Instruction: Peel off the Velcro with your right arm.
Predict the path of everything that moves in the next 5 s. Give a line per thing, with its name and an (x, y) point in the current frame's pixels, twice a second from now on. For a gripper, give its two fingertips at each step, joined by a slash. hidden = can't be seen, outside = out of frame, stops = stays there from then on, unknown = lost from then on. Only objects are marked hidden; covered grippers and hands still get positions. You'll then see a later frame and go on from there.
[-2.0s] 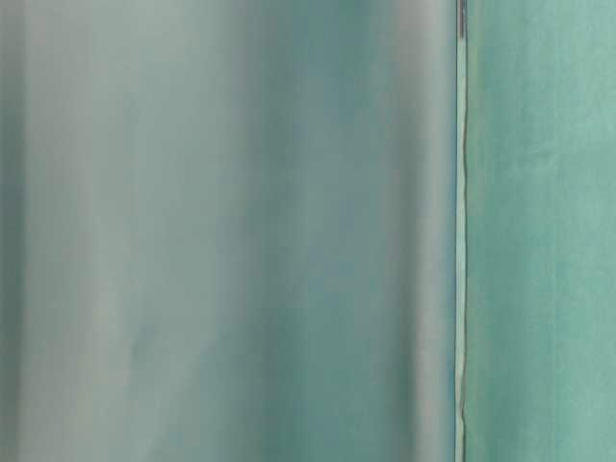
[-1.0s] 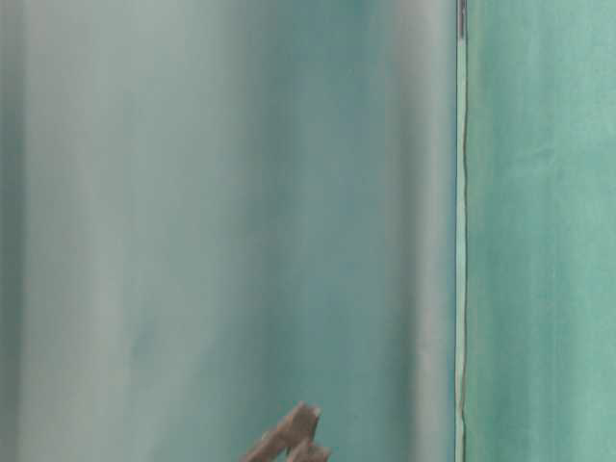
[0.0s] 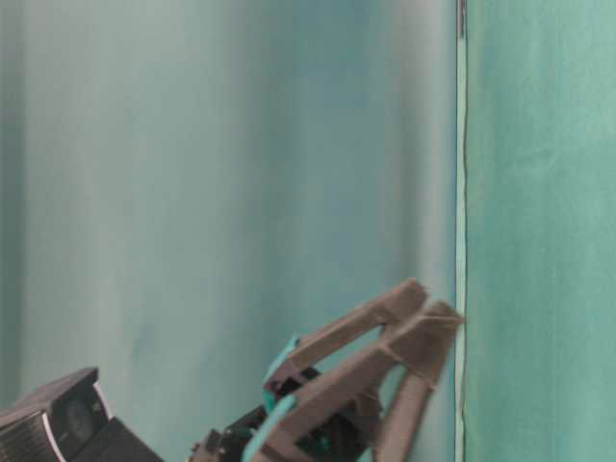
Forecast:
black Velcro strap: hidden hidden hidden hidden hidden (530, 232) (398, 263) (277, 283) (232, 287) (197, 300) (162, 316)
left gripper: (456, 313)/(422, 287) (576, 294)/(517, 273) (614, 281)/(614, 268) (614, 285)/(614, 270) (598, 283)/(595, 269) (567, 275)/(559, 266) (427, 300)/(417, 292) (305, 308)/(297, 303) (253, 303)/(258, 304) (216, 313)/(226, 315) (179, 327)/(192, 329)
right gripper: outside outside outside outside outside outside outside (38, 13)/(112, 0) (67, 50)/(142, 16) (66, 94)/(138, 63) (56, 139)/(125, 116)

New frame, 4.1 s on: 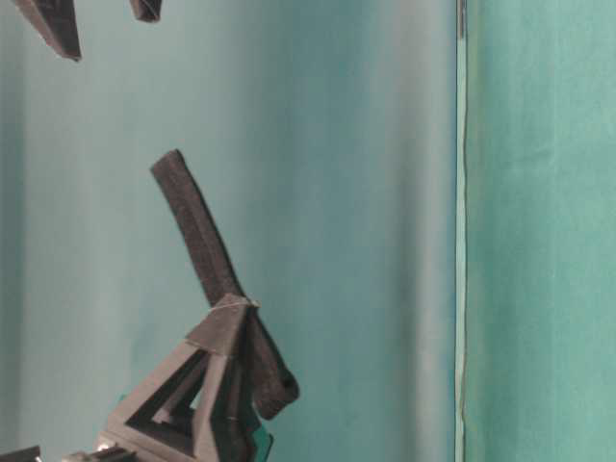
black Velcro strap: (225, 288) (190, 303) (155, 319) (147, 322) (150, 324) (153, 325) (154, 326) (156, 328) (158, 328) (162, 327) (164, 328)
left gripper: (245, 302)/(253, 304) (208, 316)/(219, 318) (171, 330)/(185, 332) (164, 333)/(178, 335) (166, 333)/(180, 335) (169, 334)/(183, 336) (170, 334)/(185, 336) (173, 334)/(188, 336) (175, 335)/(189, 336) (178, 335)/(193, 337) (181, 336)/(196, 338)
right gripper: (74, 59)/(149, 20) (64, 103)/(136, 73) (54, 148)/(122, 127) (63, 170)/(131, 152) (73, 183)/(142, 166) (81, 193)/(149, 176) (90, 196)/(151, 180) (93, 198)/(139, 184) (104, 199)/(135, 189) (118, 200)/(141, 193) (118, 201)/(140, 195)

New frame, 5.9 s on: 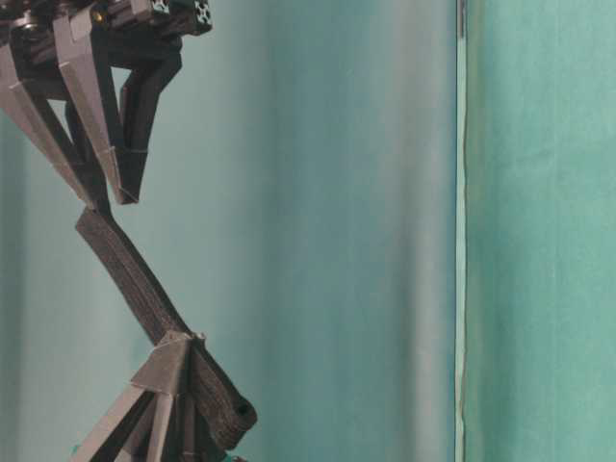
black Velcro strap: (167, 330) (187, 327) (207, 323) (216, 322) (232, 319) (238, 318) (241, 318) (239, 322) (237, 327) (236, 332) (228, 343)
left gripper: (185, 335)/(199, 338) (204, 332)/(218, 335) (223, 330)/(236, 333) (230, 329)/(242, 333) (248, 326)/(259, 330) (252, 324)/(263, 328) (251, 323)/(262, 327) (247, 323)/(258, 327) (243, 326)/(254, 330) (244, 330)/(255, 334) (241, 348)/(251, 351)
right gripper: (102, 209)/(126, 203) (128, 205)/(145, 200) (154, 200)/(164, 198) (194, 211)/(203, 208) (225, 218)/(234, 214) (248, 228)/(257, 224) (271, 244)/(279, 239) (279, 265)/(287, 260) (299, 294)/(307, 290) (290, 301)/(298, 297) (260, 282)/(270, 278)

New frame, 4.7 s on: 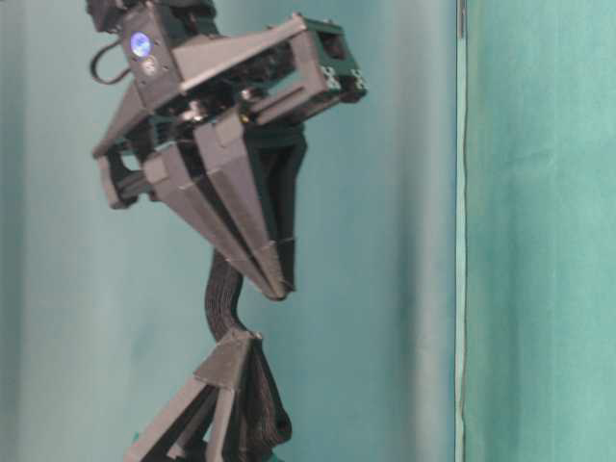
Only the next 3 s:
black Velcro strap: (237, 335) (220, 349) (209, 341) (206, 333) (211, 343) (216, 352) (221, 354)
left gripper: (246, 333)/(257, 336) (236, 359)/(246, 361) (225, 356)/(236, 358) (211, 351)/(223, 353) (208, 349)/(220, 351) (215, 345)/(227, 347) (221, 344)/(232, 346)
right gripper: (277, 298)/(286, 295) (249, 267)/(258, 263) (254, 254)/(263, 250) (278, 274)/(286, 270) (297, 321)/(308, 317) (309, 375)/(321, 370) (316, 397)/(327, 392)

